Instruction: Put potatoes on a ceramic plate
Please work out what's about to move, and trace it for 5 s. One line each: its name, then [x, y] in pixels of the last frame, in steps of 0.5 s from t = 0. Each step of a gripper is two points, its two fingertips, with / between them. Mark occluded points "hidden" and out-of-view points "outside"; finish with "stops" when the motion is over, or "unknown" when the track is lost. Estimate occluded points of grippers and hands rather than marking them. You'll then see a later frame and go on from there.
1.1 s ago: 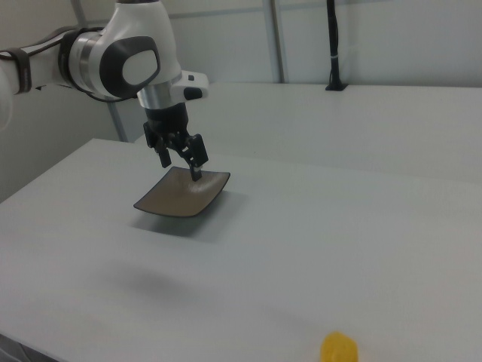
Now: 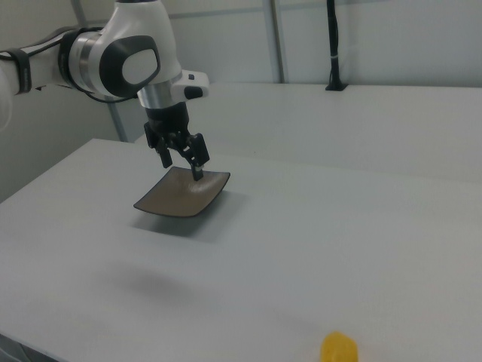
yellow potato: [339, 353] [339, 353] [339, 353] [339, 353] [339, 353] [339, 353] [333, 334] [325, 306] [317, 278] [279, 245] [238, 210]
gripper: [198, 178]/[170, 167] [234, 183]/[199, 178] [288, 212]/[245, 213] [338, 268]/[287, 273] [356, 317]/[305, 319] [374, 349]/[322, 351] outside outside [342, 295]/[312, 295] [294, 249]/[270, 246] [253, 219]/[233, 212]

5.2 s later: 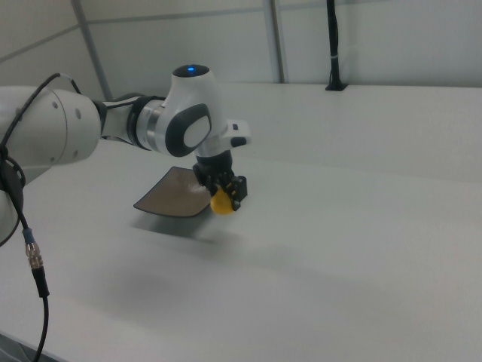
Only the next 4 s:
yellow potato: [224, 199] [200, 198] [189, 196] [184, 193] [179, 191] stops
gripper: [238, 210]/[220, 202] [207, 200]/[192, 190] [205, 201]/[184, 185] [200, 198]/[179, 183] [182, 198]/[153, 190] [180, 205]/[150, 198] [185, 207]/[155, 197] [185, 207]/[156, 197] unknown

